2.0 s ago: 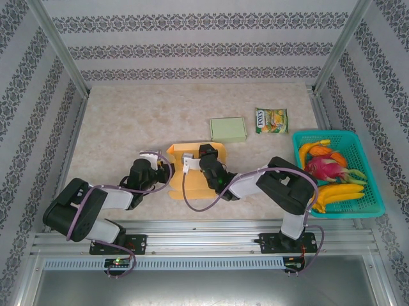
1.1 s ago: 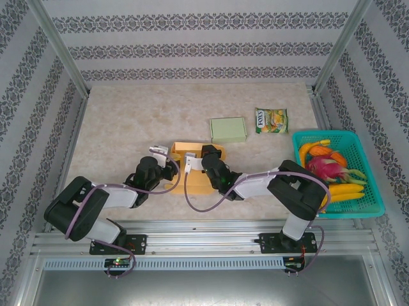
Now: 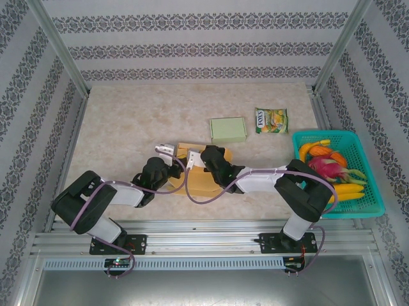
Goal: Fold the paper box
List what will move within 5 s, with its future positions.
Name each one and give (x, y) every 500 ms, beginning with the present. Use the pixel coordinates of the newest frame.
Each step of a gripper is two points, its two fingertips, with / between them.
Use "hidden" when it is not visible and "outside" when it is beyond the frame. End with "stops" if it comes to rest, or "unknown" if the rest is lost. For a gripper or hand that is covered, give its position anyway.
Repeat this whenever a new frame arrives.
orange paper box: (201, 170) (201, 172) (201, 171) (201, 170) (200, 171) (198, 168) (192, 166) (189, 169) stops
robot's left gripper: (177, 153)/(185, 156) (179, 152)/(184, 154) (179, 151)/(180, 151) (177, 149)/(179, 149) (171, 151)/(180, 150) (179, 150)/(180, 150) (170, 150)/(171, 150) (168, 154)/(169, 154) stops
robot's right gripper: (208, 148)/(208, 148) (208, 150)/(208, 150) (208, 149)/(208, 149) (207, 148)/(207, 148) (208, 149)/(208, 149) (208, 149)/(208, 149) (209, 148)/(220, 136) (198, 153)/(212, 149) (188, 155)/(200, 152) (200, 160)/(213, 157) (190, 167)/(201, 163)

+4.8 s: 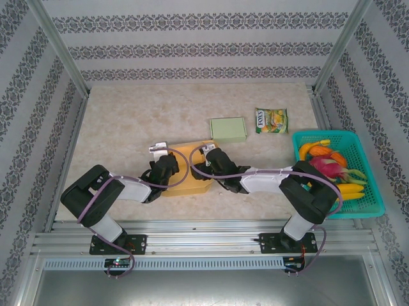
orange paper box: (189, 168) (189, 170) (189, 175) (183, 170) (177, 176) (180, 174) (183, 173) (187, 171) (188, 166) (192, 166) (199, 168)
robot's left gripper: (168, 154)/(169, 153) (169, 154)/(170, 154) (173, 157)/(175, 157) (168, 149)/(169, 149) (165, 151)/(166, 151) (165, 153)/(166, 153) (166, 154)/(167, 154) (165, 155)/(166, 155) (163, 154)/(164, 154) (167, 154)/(169, 154) (176, 155)/(177, 155)
robot's right gripper: (193, 167)/(205, 163) (198, 164)/(210, 158) (219, 171)/(230, 165) (221, 166)/(231, 157) (207, 179)/(213, 170) (201, 175)/(206, 167) (198, 166)/(204, 160) (199, 159)/(203, 155) (203, 146)/(205, 145) (205, 148)/(212, 145) (217, 159)/(231, 154)

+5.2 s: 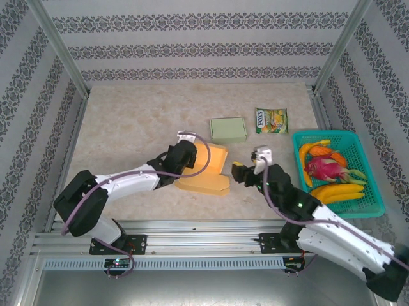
orange paper box: (202, 168) (204, 171) (207, 164) (210, 156) (210, 152) (196, 161) (189, 161) stops
robot's left gripper: (187, 147)/(188, 147) (202, 145)/(203, 146) (200, 154)/(200, 155) (211, 143)/(212, 149) (219, 129)/(222, 141) (207, 115)/(220, 125) (150, 156)/(171, 154) (140, 177)/(157, 170) (145, 176)/(161, 168) (150, 176)/(166, 168) (162, 174)/(172, 168)
robot's right gripper: (234, 162)/(251, 158) (260, 167)/(279, 166) (257, 170)/(275, 168) (258, 171)/(275, 168) (258, 171)/(276, 169) (257, 172)/(275, 169) (243, 172)/(259, 169) (205, 151)/(221, 145) (207, 153)/(222, 148) (210, 154)/(225, 151) (211, 153)/(226, 151)

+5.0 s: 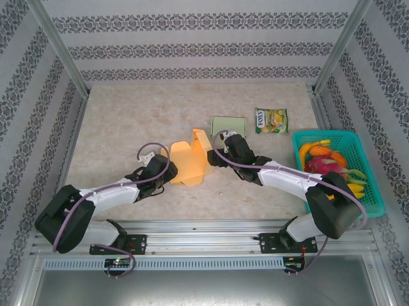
orange paper box: (189, 159) (193, 153) (199, 159) (200, 162) (201, 165) (200, 165) (197, 163) stops
robot's left gripper: (162, 174)/(172, 168) (173, 158)/(173, 158) (185, 148)/(185, 148) (195, 155)/(195, 156) (194, 152)/(194, 152) (194, 150)/(194, 150) (194, 147)/(194, 148) (191, 148)/(191, 148) (192, 149)/(193, 150) (193, 149)/(194, 150) (187, 144)/(187, 144)
robot's right gripper: (211, 153)/(226, 151) (217, 152)/(232, 150) (228, 140)/(244, 138) (227, 154)/(237, 154) (219, 158)/(225, 159) (215, 162)/(219, 161) (212, 161)/(216, 159) (213, 160)/(220, 157) (221, 157)/(229, 155) (213, 160)/(219, 160) (219, 162)/(220, 161)

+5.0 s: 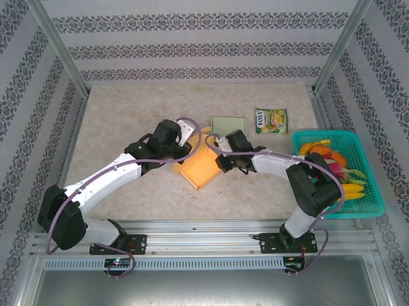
orange paper box: (197, 161) (192, 157) (183, 155) (192, 162) (201, 169) (207, 176) (206, 181) (207, 183) (209, 180) (210, 176) (210, 176)
robot's left gripper: (187, 144)/(187, 144) (178, 141)/(178, 141) (172, 140)/(172, 140) (179, 146)/(179, 146) (190, 154)/(190, 154) (194, 160)/(194, 161) (195, 162)/(195, 162) (195, 164)/(195, 164) (197, 163)/(197, 163) stops
robot's right gripper: (219, 162)/(220, 161) (217, 159)/(217, 159) (205, 155)/(206, 154) (209, 161)/(218, 153) (223, 147)/(231, 140) (226, 151)/(229, 142) (220, 164)/(221, 153) (219, 172)/(218, 161) (216, 177)/(214, 165) (229, 156)/(230, 142) (235, 155)/(236, 142)

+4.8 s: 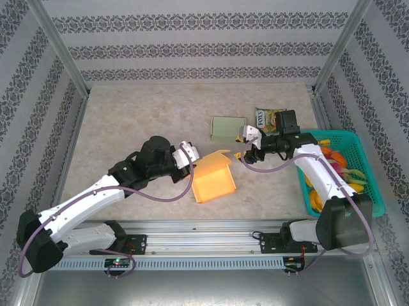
orange paper box: (210, 176) (211, 176) (211, 178) (210, 180) (209, 179) (207, 178) (203, 168) (210, 153) (207, 160) (200, 170) (196, 176)
robot's left gripper: (197, 161)/(197, 161) (197, 162)/(197, 162) (197, 161)/(197, 161) (197, 162)/(197, 162) (197, 162)/(197, 163) (196, 162)/(196, 163) (171, 147)/(183, 156) (147, 156)/(164, 157) (138, 154)/(155, 151) (152, 155)/(167, 151) (162, 156)/(175, 154)
robot's right gripper: (235, 155)/(236, 142) (232, 158)/(233, 145) (224, 166)/(222, 153) (221, 169)/(219, 158) (219, 167)/(218, 162) (217, 163)/(217, 162) (219, 159)/(219, 159) (233, 150)/(233, 150) (218, 168)/(218, 168) (214, 173)/(214, 173) (214, 172)/(214, 172)

